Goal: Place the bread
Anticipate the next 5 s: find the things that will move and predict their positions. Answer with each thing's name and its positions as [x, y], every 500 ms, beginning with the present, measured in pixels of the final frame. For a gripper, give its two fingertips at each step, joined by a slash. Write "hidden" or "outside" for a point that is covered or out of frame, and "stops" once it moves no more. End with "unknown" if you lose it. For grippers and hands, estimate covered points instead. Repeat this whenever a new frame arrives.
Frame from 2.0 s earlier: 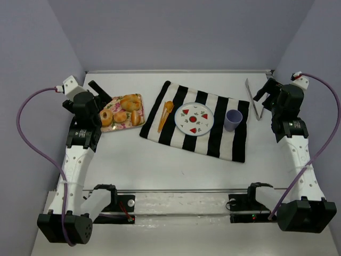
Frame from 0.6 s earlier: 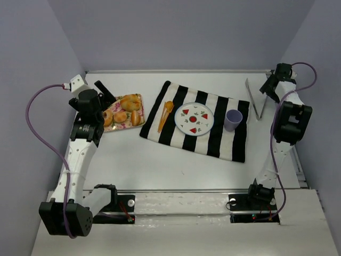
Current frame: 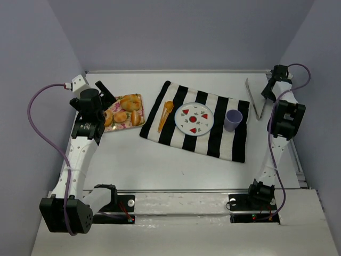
metal tongs: [258, 99] [259, 96] [254, 74] [201, 84] [197, 84] [192, 80] [186, 83] [185, 85] [186, 85] [187, 83] [190, 79]
robot's left gripper: [91, 104]/[108, 93] [94, 101]/[111, 91] [115, 93]/[131, 90] [175, 99]/[182, 110] [190, 100]/[193, 111] [194, 99]/[196, 111] [193, 93]/[198, 106] [190, 91]/[197, 104] [193, 91]/[195, 106] [193, 93]/[195, 104] [192, 93]/[194, 100]
robot's right gripper: [268, 98]/[275, 102] [268, 98]/[268, 98] [272, 70]/[272, 70] [203, 80]/[203, 80] [191, 80]/[191, 80] [188, 76]/[188, 76] [183, 78]/[183, 78] [184, 81]/[184, 81] [184, 79]/[184, 79] [187, 79]/[187, 79] [190, 78]/[190, 78]

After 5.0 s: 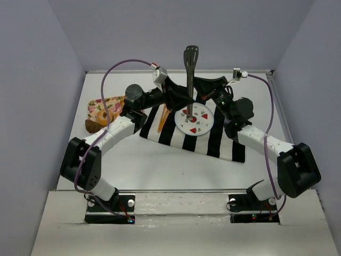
metal tongs: [190, 79] [186, 75] [170, 75] [136, 112] [132, 120] [133, 121] [134, 120] [135, 121] [137, 120] [155, 111] [188, 115]
robot's left gripper: [192, 92]/[194, 99] [185, 88]/[188, 95] [165, 88]/[170, 90] [134, 119]/[139, 117] [130, 128]/[136, 127] [128, 127]/[138, 126] [130, 127]/[140, 126] [130, 129]/[139, 129] [133, 128]/[139, 129] [152, 113]/[159, 114] [185, 122]/[191, 124]
robot's right gripper: [190, 78]/[190, 77] [193, 79]/[196, 76] [204, 78]/[212, 78] [222, 85]/[234, 87] [222, 87]/[234, 90] [222, 88]/[234, 90] [222, 88]/[235, 90] [223, 90]/[235, 92] [226, 90]/[238, 93] [230, 90]/[242, 93] [238, 91]/[251, 95]

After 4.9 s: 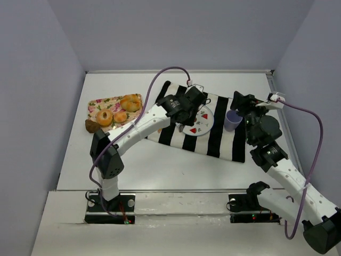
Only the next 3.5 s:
metal tongs: [188, 115] [190, 117] [186, 115] [163, 130] [137, 149] [132, 156] [127, 159] [126, 159]
robot's left gripper: [183, 119]/[189, 121] [185, 123]/[195, 127] [184, 117]/[191, 119] [160, 129]/[167, 130] [136, 155]/[143, 153] [128, 164]/[138, 160] [128, 155]/[145, 146] [136, 109]/[155, 102]
robot's right gripper: [236, 91]/[249, 95] [238, 91]/[251, 95] [239, 91]/[252, 95] [239, 91]/[252, 95] [238, 91]/[251, 96] [236, 92]/[249, 96] [233, 91]/[251, 97] [230, 98]/[249, 103]

